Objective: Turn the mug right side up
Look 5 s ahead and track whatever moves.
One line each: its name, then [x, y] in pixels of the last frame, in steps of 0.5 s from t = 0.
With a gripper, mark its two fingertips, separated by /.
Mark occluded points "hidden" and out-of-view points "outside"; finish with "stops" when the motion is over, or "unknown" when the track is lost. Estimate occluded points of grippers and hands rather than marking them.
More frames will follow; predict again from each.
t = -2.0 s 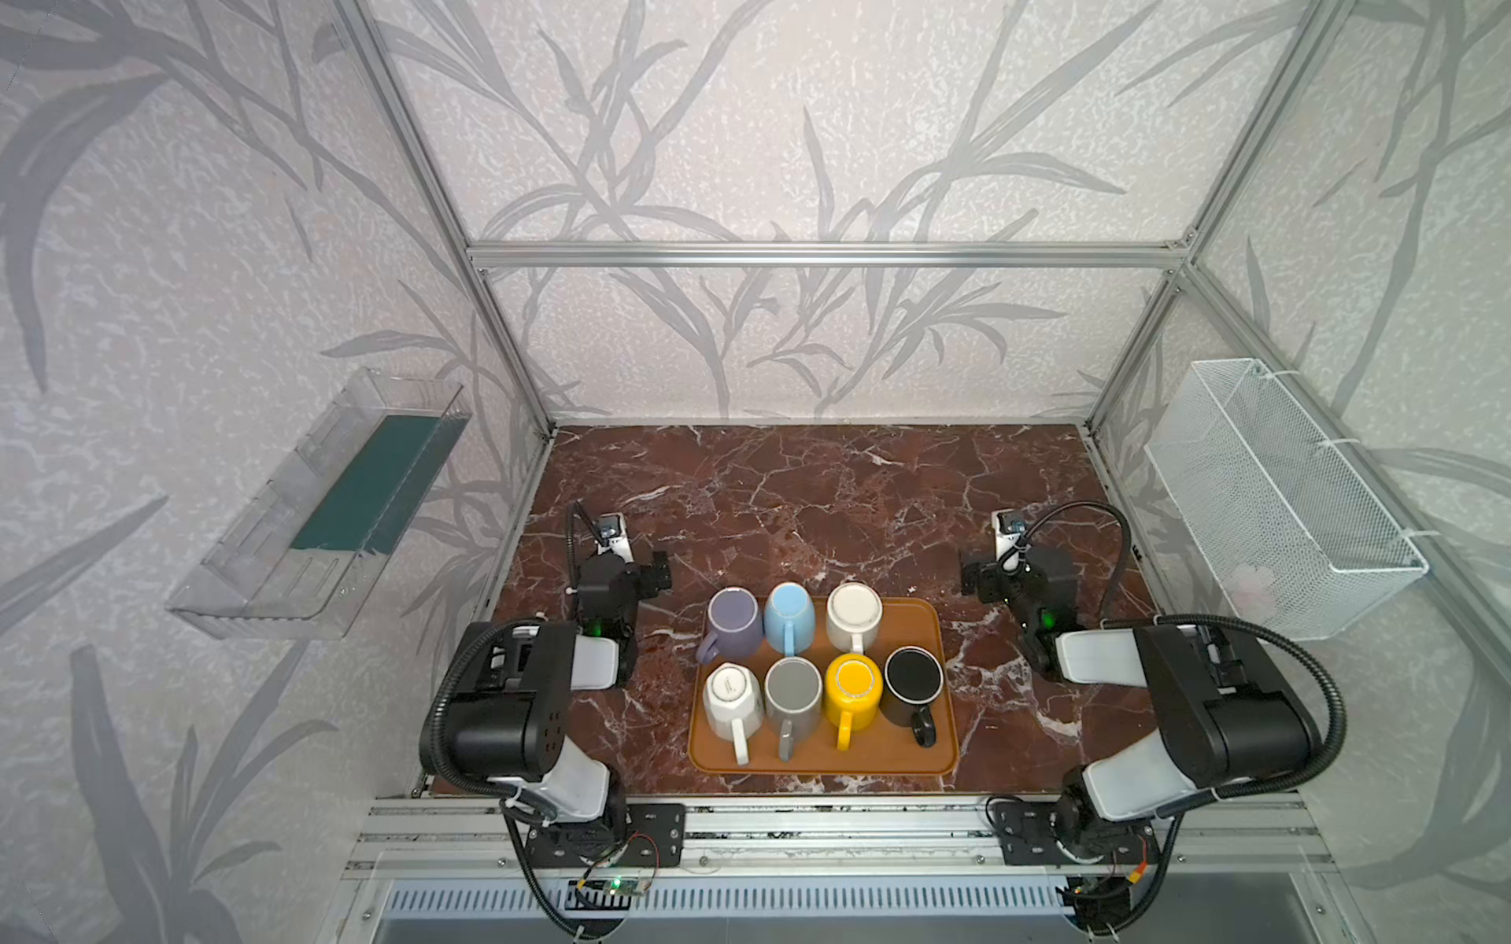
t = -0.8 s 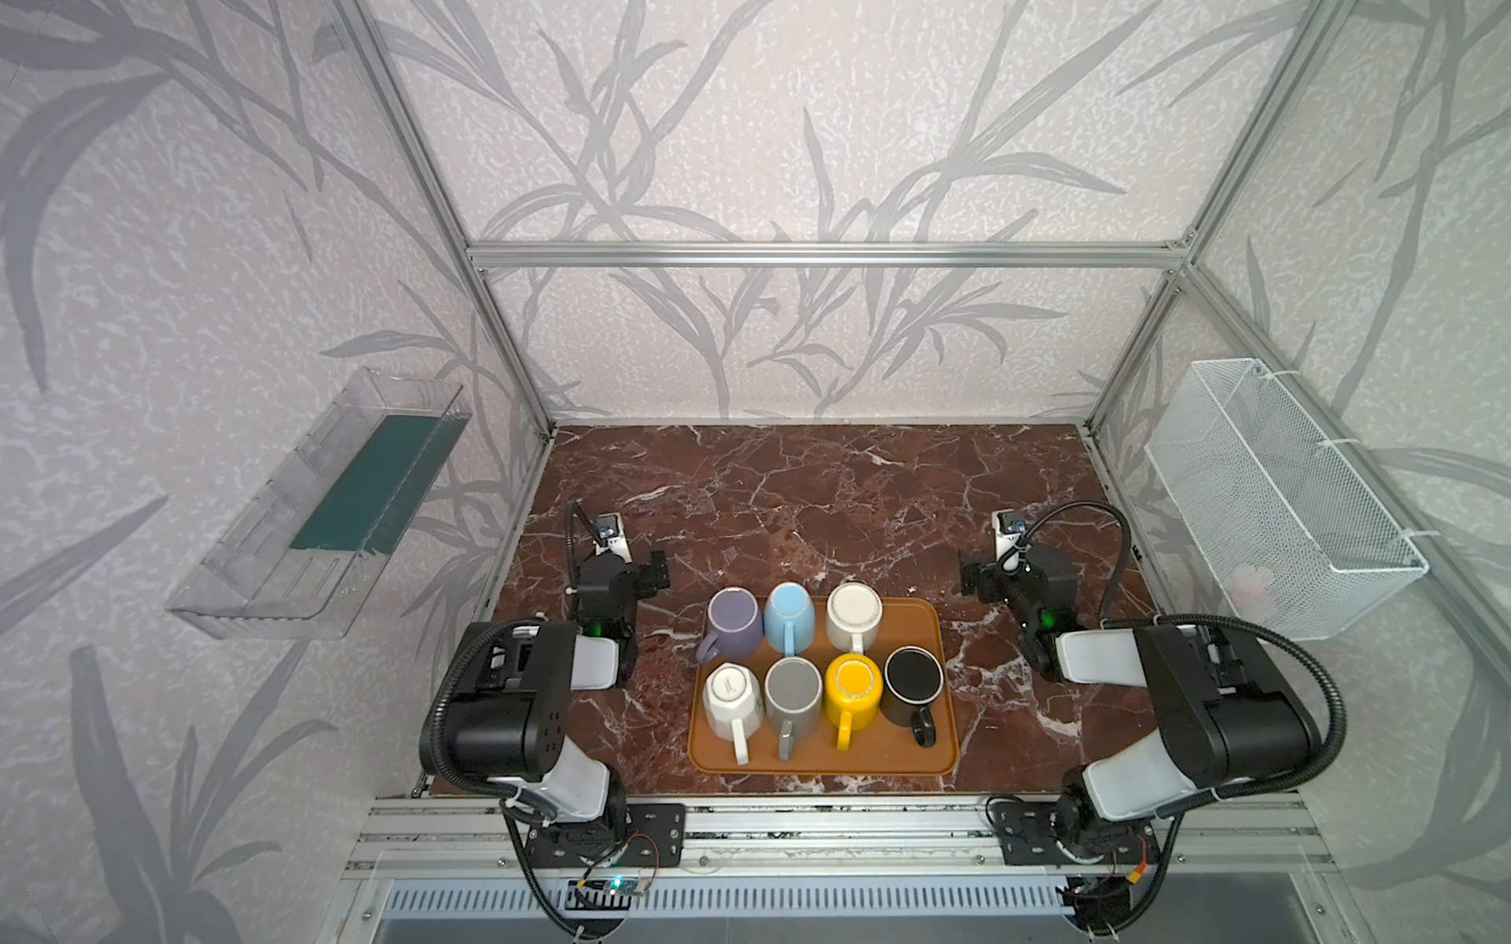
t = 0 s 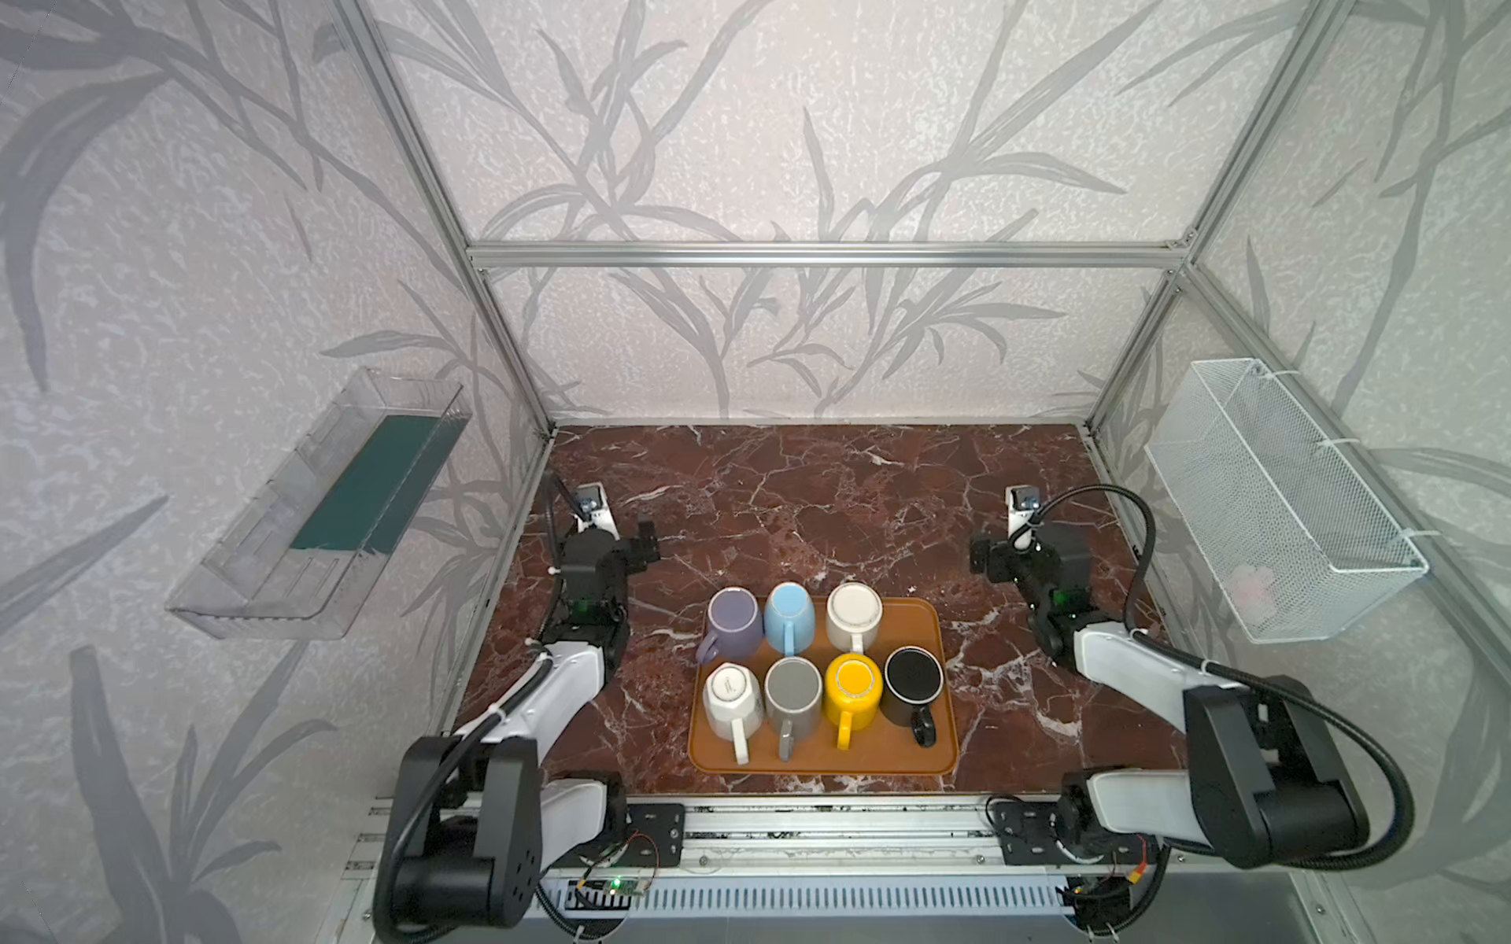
robot's left gripper: [579, 525]/[640, 513] [600, 541]/[653, 526] [627, 625]/[683, 609] [667, 708]/[721, 692] [706, 733]/[753, 720] [720, 736]/[751, 726] [727, 737]/[748, 730] [726, 738]/[740, 734] [729, 735]/[738, 733] [716, 735]/[724, 733] [693, 708]/[703, 706]
robot's right gripper: [971, 529]/[1031, 523] [956, 516]/[1009, 512] [939, 534]/[991, 533] [936, 544]/[988, 544] stops

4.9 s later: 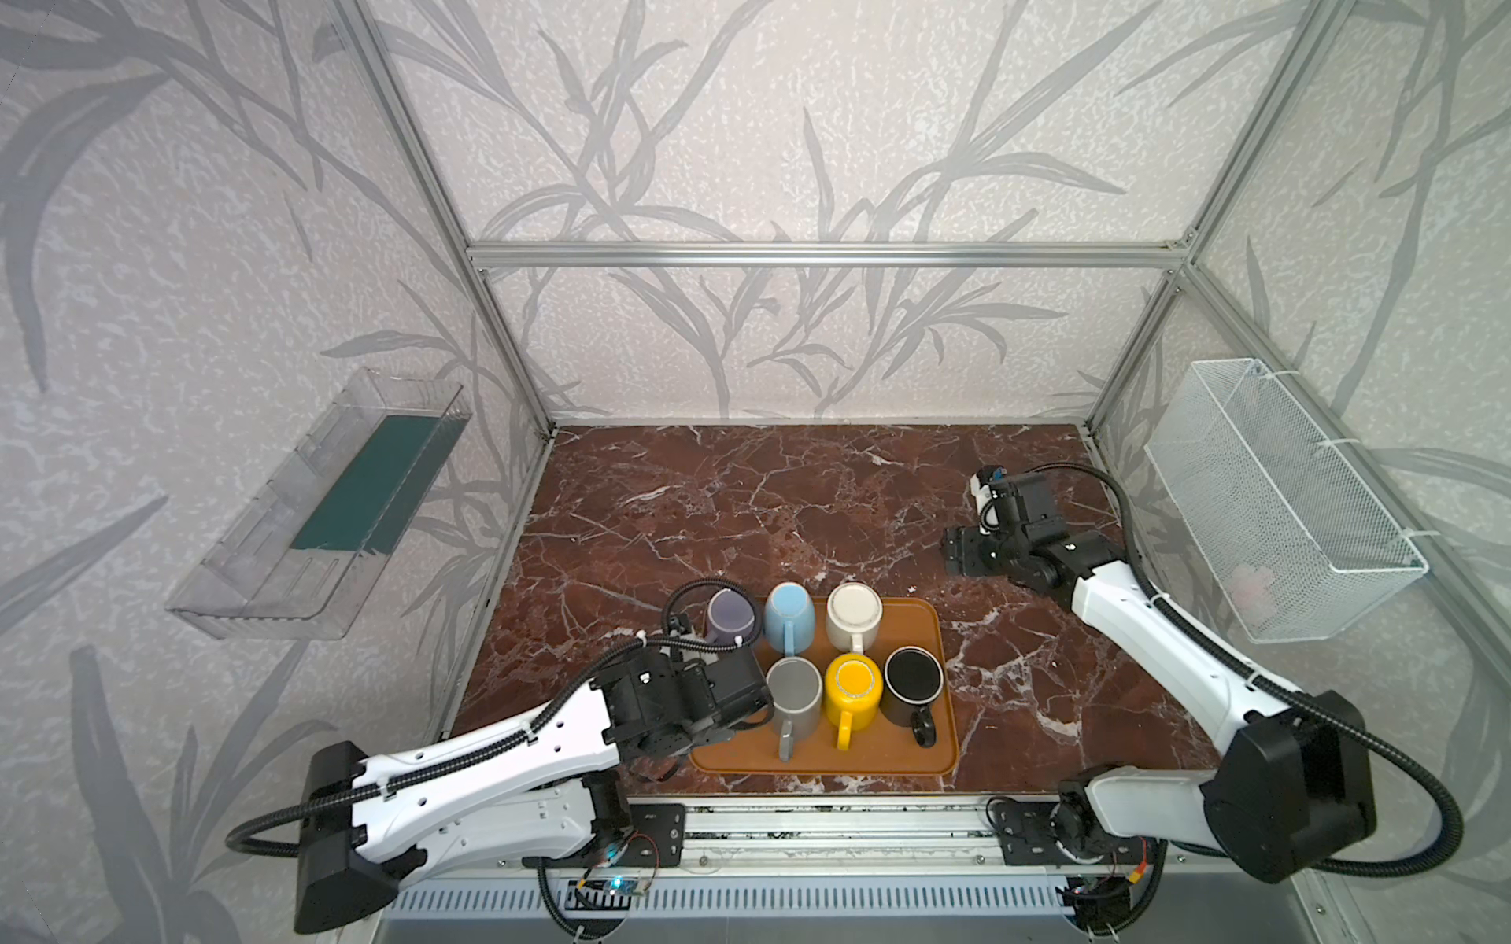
white mug with lettering: hidden hidden hidden hidden [793, 477] [781, 437] [798, 448] stops
robot's left gripper: [694, 715]/[703, 713] [690, 675]/[700, 674] [721, 620]/[730, 620] [756, 555]/[764, 555] [790, 511]/[797, 511] [789, 470]/[793, 469] [802, 483]/[805, 483] stops
robot's right gripper: [942, 546]/[992, 544] [940, 547]/[990, 545] [932, 545]/[980, 542] [915, 521]/[959, 518] [895, 505]/[934, 506] [887, 499]/[914, 503] [860, 493]/[878, 497] [834, 490]/[843, 492] [833, 478]/[836, 481] [826, 485]/[827, 484] [819, 475]/[819, 475]

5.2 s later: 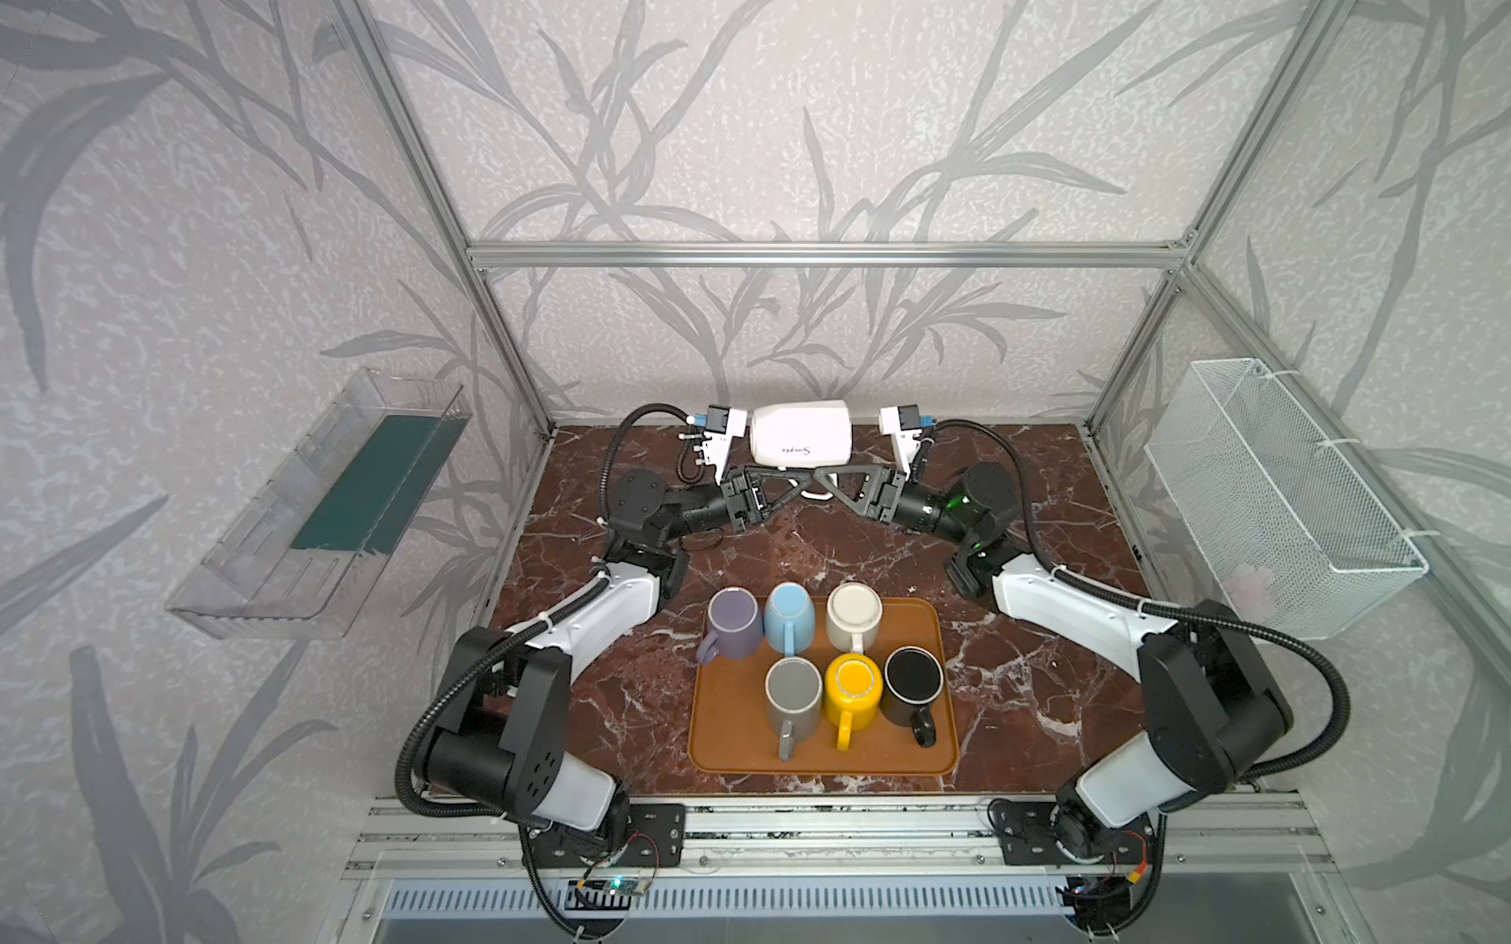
white mug with lettering: [800, 437] [798, 434] [799, 437] [804, 446] [814, 459] [858, 465] [930, 458] [968, 464] [983, 460] stops
robot's left gripper: [811, 478]/[811, 480] [811, 477]/[811, 479] [812, 479]/[812, 482] [812, 486]/[815, 489] [794, 496]/[810, 495] [776, 516]/[797, 513] [748, 537]/[775, 534] [731, 553]/[764, 550] [730, 563]/[764, 562] [734, 568]/[768, 568] [741, 567]/[775, 567]
robot's right gripper: [815, 472]/[814, 472] [813, 471]/[812, 472] [811, 476]/[811, 476] [815, 483]/[816, 483] [823, 496]/[826, 497] [850, 503]/[854, 503] [933, 491]/[940, 492] [974, 494]/[983, 494] [977, 480]/[985, 479] stops

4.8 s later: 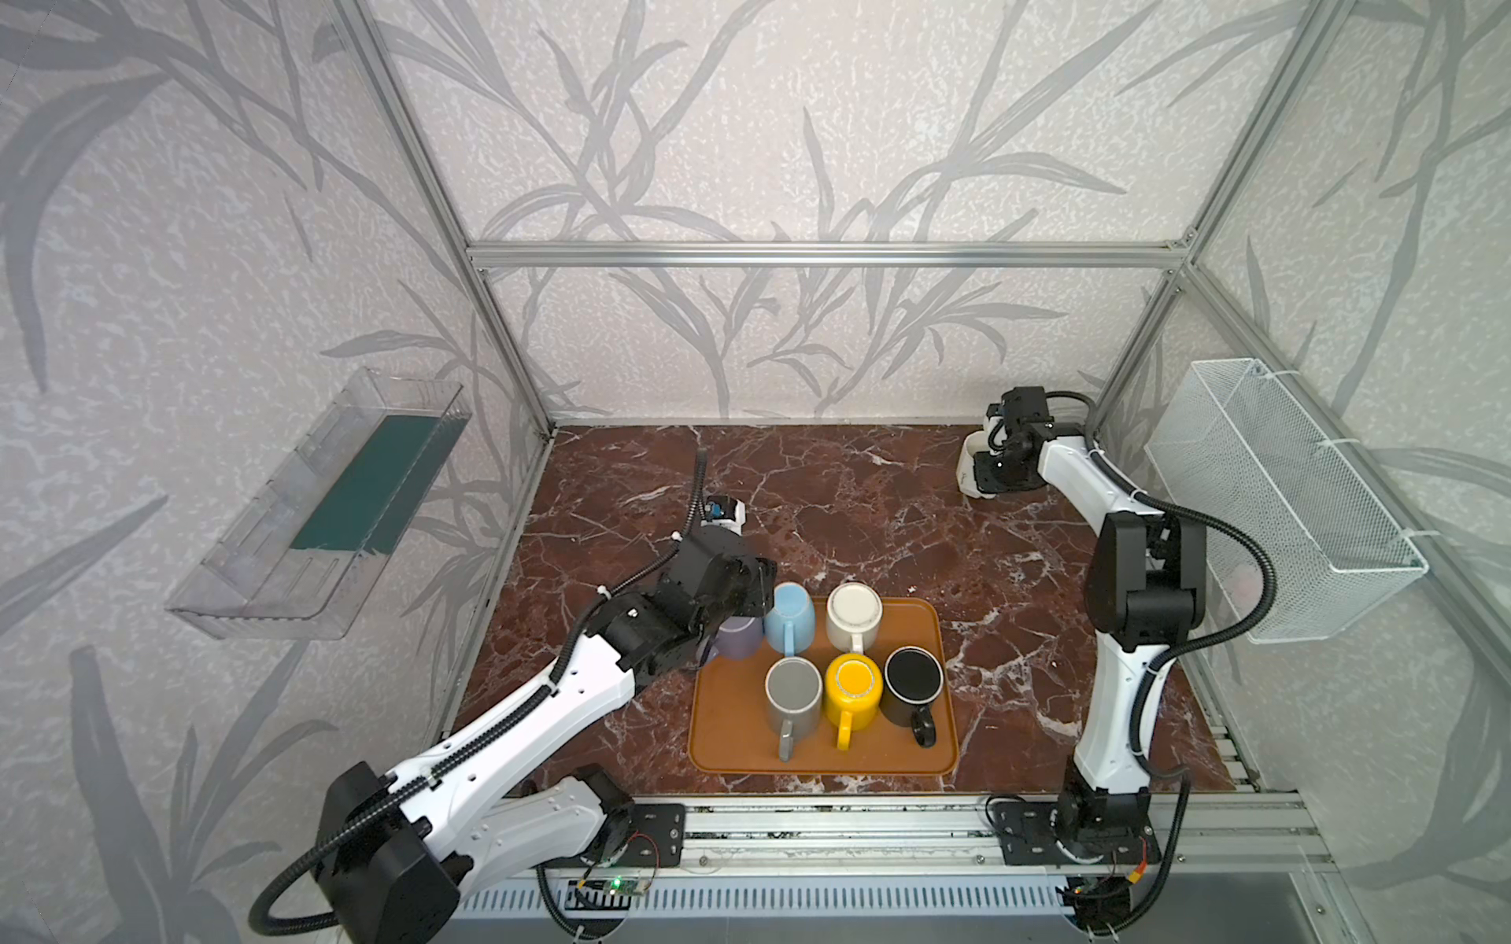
robot's left gripper: [741, 567]/[775, 567] [742, 567]/[776, 567] [742, 567]/[776, 568] [739, 571]/[775, 572] [738, 572]/[778, 573] [724, 578]/[766, 579] [681, 592]/[725, 594] [679, 618]/[719, 623] [704, 609]/[740, 613] [701, 626]/[738, 630] [705, 637]/[742, 642]
robot's right gripper: [984, 481]/[992, 481] [986, 480]/[995, 480] [987, 484]/[995, 484] [987, 483]/[995, 482] [984, 482]/[999, 481] [976, 482]/[1011, 481] [985, 483]/[1024, 484] [952, 515]/[989, 515] [937, 529]/[974, 530] stops

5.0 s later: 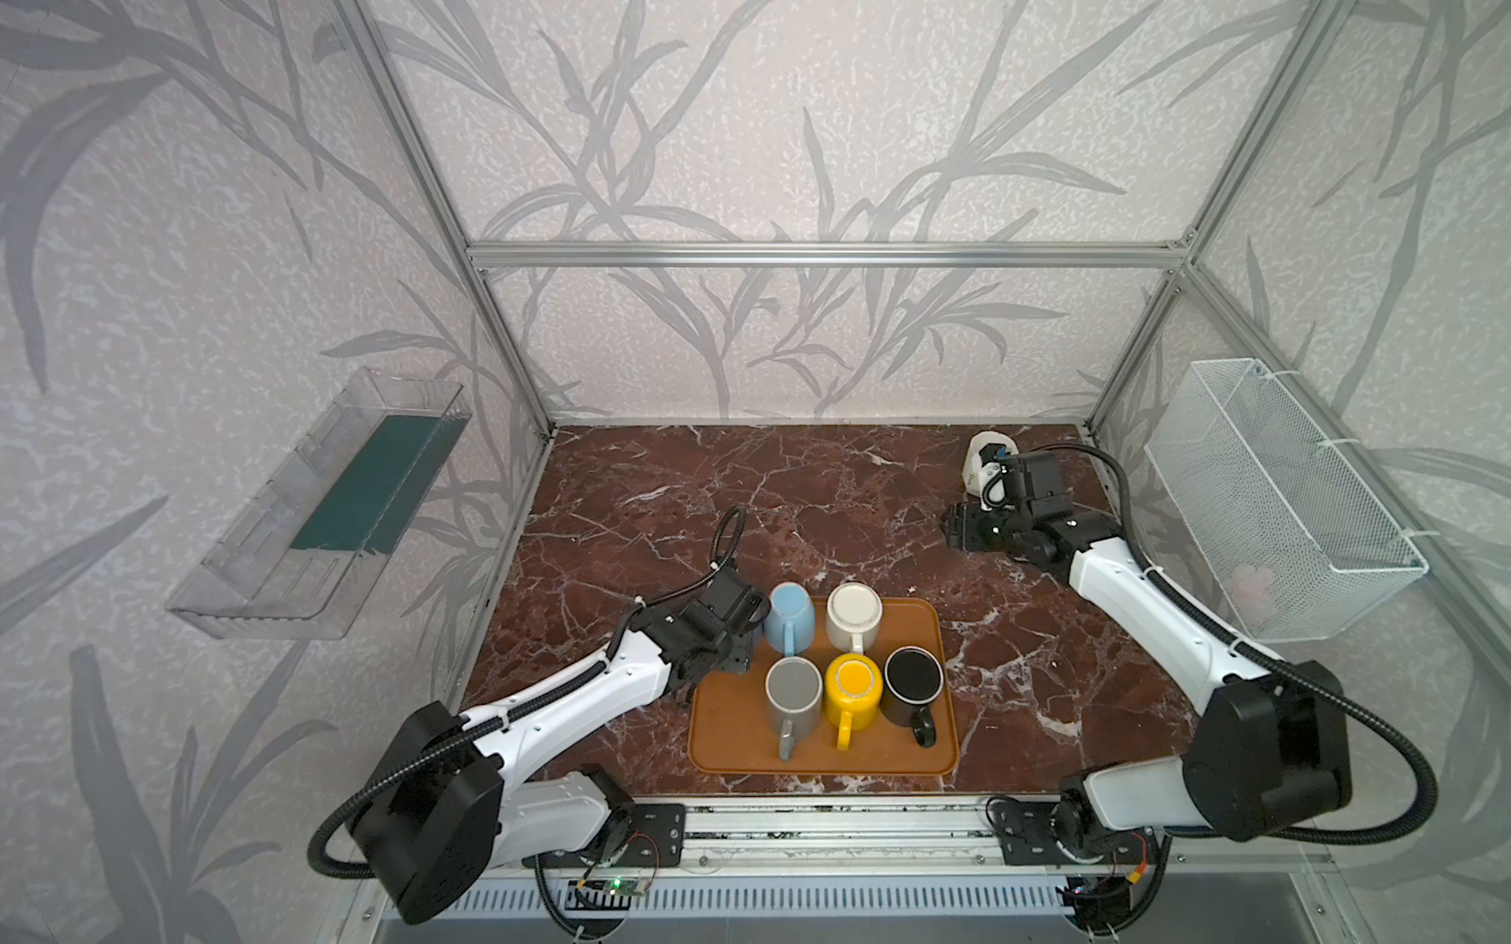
purple mug: hidden hidden hidden hidden hidden hidden hidden hidden [725, 549] [750, 501] [770, 473]
robot's left gripper: [705, 637]/[742, 642] [715, 635]/[740, 639] [717, 640]/[736, 643] [717, 644]/[731, 646] [720, 644]/[729, 645] [720, 643]/[728, 644] [720, 639]/[728, 640] [708, 617]/[715, 618] [710, 585]/[717, 584] [742, 530]/[749, 529] [770, 511]/[775, 510]
robot's right gripper: [940, 523]/[977, 524] [940, 523]/[978, 523] [941, 525]/[978, 526] [941, 527]/[978, 528] [941, 527]/[979, 527] [940, 527]/[977, 528] [922, 526]/[958, 525] [893, 538]/[926, 533] [863, 538]/[893, 532] [833, 527]/[857, 524] [807, 512]/[819, 510]

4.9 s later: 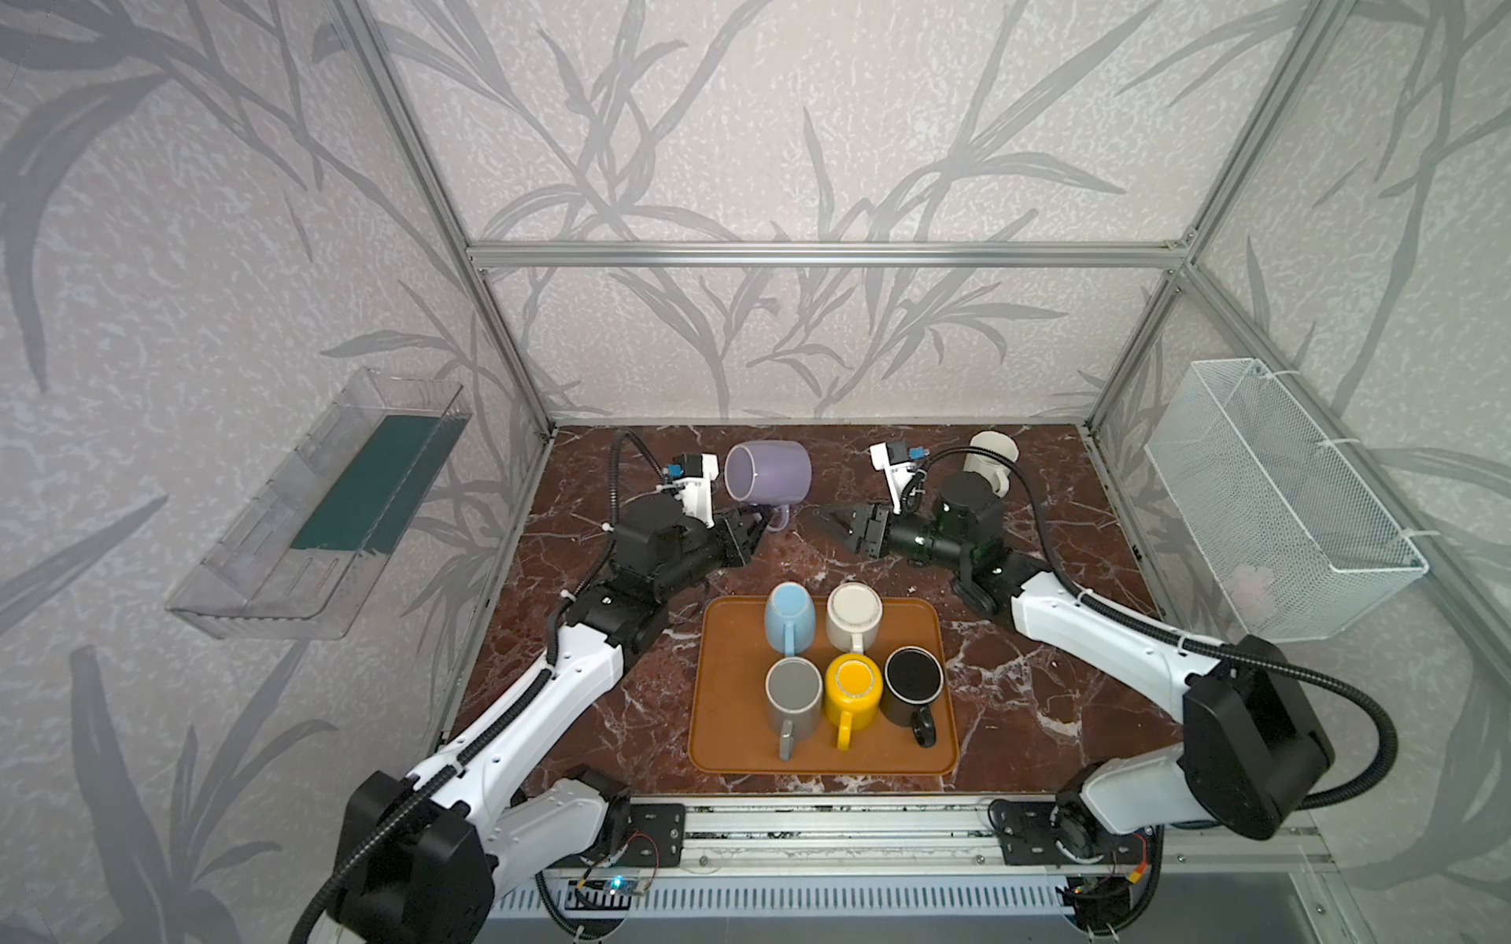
purple mug: [767, 474] [782, 468] [794, 462] [798, 461] [800, 463] [799, 464] [804, 471] [813, 487] [837, 493] [869, 477] [894, 477]
robot's left gripper: [765, 511]/[770, 510] [785, 503]/[789, 503] [795, 502]/[797, 502] [797, 499]/[800, 500] [799, 501]/[802, 502] [792, 500]/[803, 506] [775, 503]/[794, 505] [768, 513]/[788, 513] [766, 511]/[787, 511] [770, 522]/[793, 522] [731, 533]/[759, 533]
robot's right gripper: [812, 515]/[827, 513] [801, 504]/[806, 503] [802, 499]/[804, 498] [803, 498]/[803, 497] [804, 501]/[805, 501] [804, 504]/[805, 504] [810, 510]/[811, 510] [824, 525]/[828, 525] [850, 529]/[857, 528] [880, 510]/[889, 508] [913, 500]/[922, 498]

